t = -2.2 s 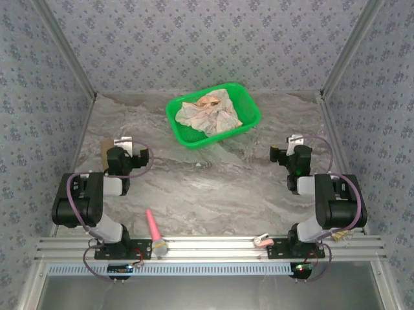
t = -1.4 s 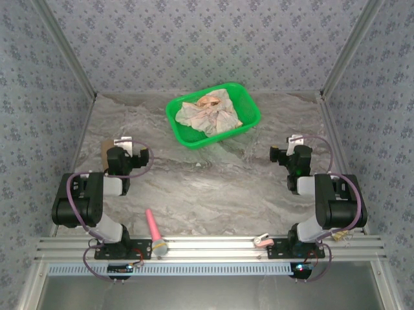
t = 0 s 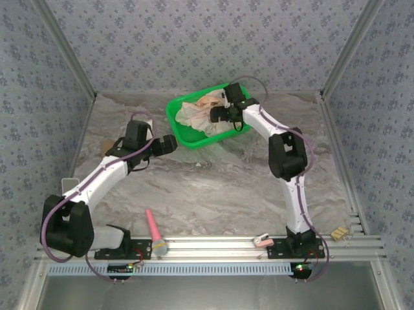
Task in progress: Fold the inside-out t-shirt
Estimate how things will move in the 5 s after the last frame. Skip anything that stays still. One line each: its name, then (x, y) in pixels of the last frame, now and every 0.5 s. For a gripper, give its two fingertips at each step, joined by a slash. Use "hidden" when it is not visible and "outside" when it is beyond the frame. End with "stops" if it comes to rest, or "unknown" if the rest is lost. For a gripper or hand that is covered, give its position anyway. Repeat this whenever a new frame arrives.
green plastic basket: (213, 115) (213, 115) (213, 115) (212, 115) (228, 111) (274, 113) (308, 125) (321, 129) (325, 127) (322, 119) (322, 116)
peach patterned t-shirt: (210, 114) (205, 135) (201, 157) (201, 170) (202, 166) (213, 147) (229, 141) (238, 141) (207, 151) (182, 160) (183, 163)
robot's left gripper: (154, 148)/(174, 142) (160, 147)/(178, 143) (149, 134)/(167, 130) (164, 160)/(183, 154) (175, 162)/(180, 161) (172, 153)/(173, 153) (188, 149)/(207, 149) (204, 147)/(204, 147) (169, 131)/(169, 131) (172, 158)/(172, 158) (202, 165)/(205, 166)
robot's right gripper: (215, 117)/(234, 116) (214, 101)/(214, 101) (178, 117)/(187, 110) (246, 112)/(260, 115) (254, 113)/(254, 113) (301, 140)/(302, 142) (322, 168)/(322, 170) (324, 170)/(324, 172) (326, 168)/(326, 171) (319, 148)/(318, 151) (318, 131)/(318, 147)

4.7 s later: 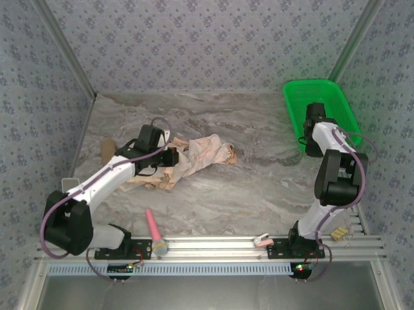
peach patterned t-shirt: (181, 161) (185, 163) (189, 165) (188, 165) (192, 140) (197, 109) (197, 122) (198, 134) (198, 142) (197, 141) (204, 137)
robot's left gripper: (178, 158)/(178, 158) (204, 170)/(215, 174) (152, 150)/(173, 147) (160, 157)/(161, 157) (161, 102)/(162, 102) (152, 141)/(169, 142) (168, 148)/(185, 148) (183, 150)/(198, 151) (188, 148)/(189, 148) (187, 143)/(197, 149) (199, 131)/(199, 131)
robot's right gripper: (319, 141)/(317, 153) (321, 127)/(325, 144) (228, 124)/(242, 126) (202, 144)/(206, 142) (227, 93)/(227, 93) (240, 136)/(249, 135) (226, 144)/(237, 143) (230, 155)/(237, 155) (243, 142)/(243, 142) (249, 142)/(255, 144) (224, 157)/(233, 155)

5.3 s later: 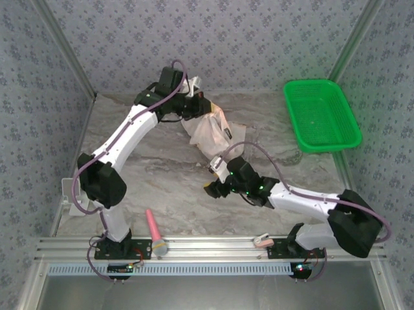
peach patterned t-shirt: (214, 130) (215, 125) (216, 120) (213, 131) (207, 152) (207, 152) (207, 152) (208, 151) (207, 151) (209, 148) (213, 140)
robot's left gripper: (212, 111)/(212, 111) (221, 100)/(221, 99) (173, 51)/(173, 51) (154, 146)/(158, 141) (140, 170)/(155, 159) (165, 199)/(182, 195) (172, 194)/(172, 194) (167, 167)/(167, 167) (160, 175)/(160, 174) (153, 152)/(153, 152) (145, 106)/(145, 106)
robot's right gripper: (205, 185)/(214, 174) (229, 146)/(229, 146) (276, 78)/(276, 78) (226, 164)/(230, 159) (254, 158)/(266, 159) (252, 168)/(261, 173) (255, 168)/(259, 171) (263, 153)/(269, 157) (258, 158)/(263, 163) (265, 145)/(265, 145) (304, 110)/(304, 110)

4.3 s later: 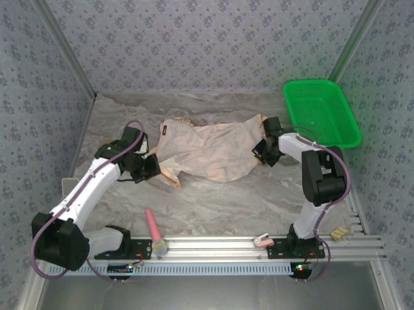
peach patterned t-shirt: (207, 151) (211, 143) (216, 136) (207, 107) (196, 74) (199, 93) (202, 111) (202, 130) (195, 146) (193, 147) (189, 154)
robot's left gripper: (158, 173)/(158, 173) (143, 110)/(143, 110) (133, 101)/(133, 101) (137, 65)/(137, 65) (123, 51)/(123, 51) (137, 172)/(152, 167) (146, 156)/(157, 150) (143, 158)/(151, 153) (138, 149)/(146, 144) (135, 156)/(145, 152) (135, 146)/(144, 143)
robot's right gripper: (259, 159)/(259, 159) (288, 110)/(288, 111) (309, 111)/(309, 111) (280, 74)/(280, 74) (293, 73)/(293, 73) (263, 177)/(272, 180) (255, 139)/(261, 140) (247, 166)/(248, 166) (199, 181)/(206, 179) (249, 149)/(250, 150) (225, 189)/(225, 189)

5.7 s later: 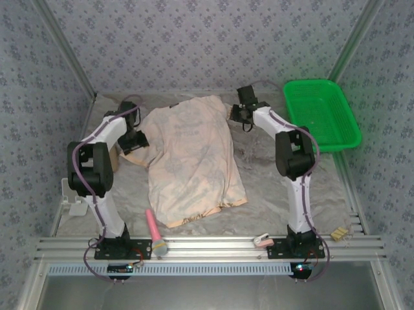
peach patterned t-shirt: (191, 159) (191, 159) (191, 159) (191, 159) (191, 159) (191, 159) (194, 159) (201, 159) (205, 160) stops
robot's left gripper: (132, 153)/(144, 148) (131, 161)/(143, 156) (131, 161)/(142, 156) (132, 165)/(143, 159) (133, 164)/(144, 159) (134, 164)/(145, 159) (135, 160)/(145, 155) (139, 152)/(149, 147) (139, 142)/(150, 138) (182, 169)/(196, 172) (178, 182)/(192, 198)
robot's right gripper: (234, 115)/(242, 117) (230, 115)/(236, 117) (237, 117)/(237, 117) (228, 111)/(233, 113) (227, 110)/(235, 115) (230, 112)/(230, 112) (248, 113)/(248, 113) (275, 119)/(275, 119) (266, 113)/(276, 114) (243, 171)/(253, 167) (227, 223)/(223, 204)

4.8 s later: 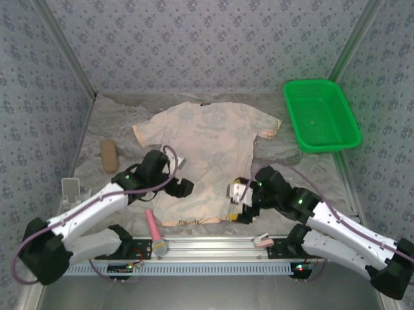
robot's left gripper: (176, 177)/(192, 186) (184, 182)/(195, 202) (200, 193)/(203, 217) (203, 181)/(208, 196) (206, 166)/(206, 166) (203, 158)/(203, 158) (203, 156)/(204, 156) (187, 121)/(187, 121) (177, 145)/(184, 145) (200, 165)/(209, 166) (203, 175)/(203, 175)
robot's right gripper: (230, 214)/(232, 190) (223, 218)/(219, 207) (224, 197)/(224, 196) (222, 187)/(222, 187) (214, 201)/(215, 189) (194, 199)/(200, 188) (196, 185)/(199, 182) (212, 188)/(212, 188) (233, 178)/(233, 178) (224, 170)/(230, 157) (224, 172)/(224, 172)

